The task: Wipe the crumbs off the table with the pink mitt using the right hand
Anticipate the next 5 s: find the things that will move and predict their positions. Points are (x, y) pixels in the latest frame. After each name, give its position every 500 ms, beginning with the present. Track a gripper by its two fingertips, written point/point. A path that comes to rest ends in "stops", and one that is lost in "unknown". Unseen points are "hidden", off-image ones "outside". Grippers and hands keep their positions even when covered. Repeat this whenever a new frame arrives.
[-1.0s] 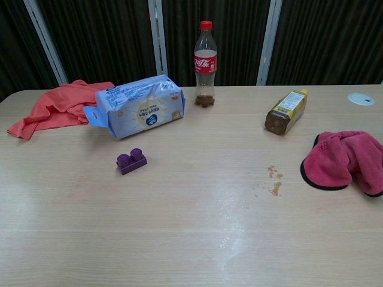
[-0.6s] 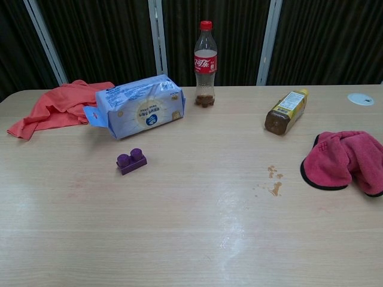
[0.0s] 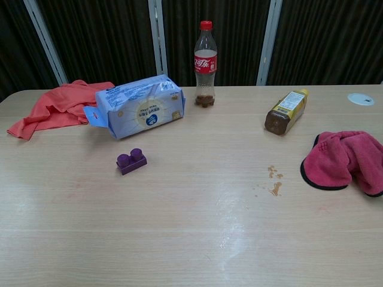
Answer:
pink mitt with black trim: (345, 160) (345, 160) (345, 160) (343, 160) (339, 159) (323, 159) (258, 188) (276, 180) (334, 162) (326, 167) (268, 182)
robot gripper with orange fingertips: outside outside (352, 107)/(372, 167) (345, 123)/(361, 167) (340, 132)/(349, 158) (322, 131)/(329, 153) (255, 156)/(265, 181) (278, 153)/(288, 176) (337, 136)/(346, 157) (326, 142)/(336, 164) (258, 158)/(268, 181)

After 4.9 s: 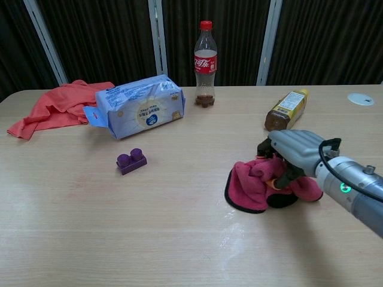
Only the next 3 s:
pink mitt with black trim: (269, 184) (264, 178) (329, 160) (346, 142) (352, 154) (348, 167) (348, 167)
robot gripper with orange fingertips: (257, 159)/(267, 182) (262, 154)/(271, 176) (332, 138)/(339, 159) (359, 112)/(367, 131) (372, 93)/(382, 135) outside outside

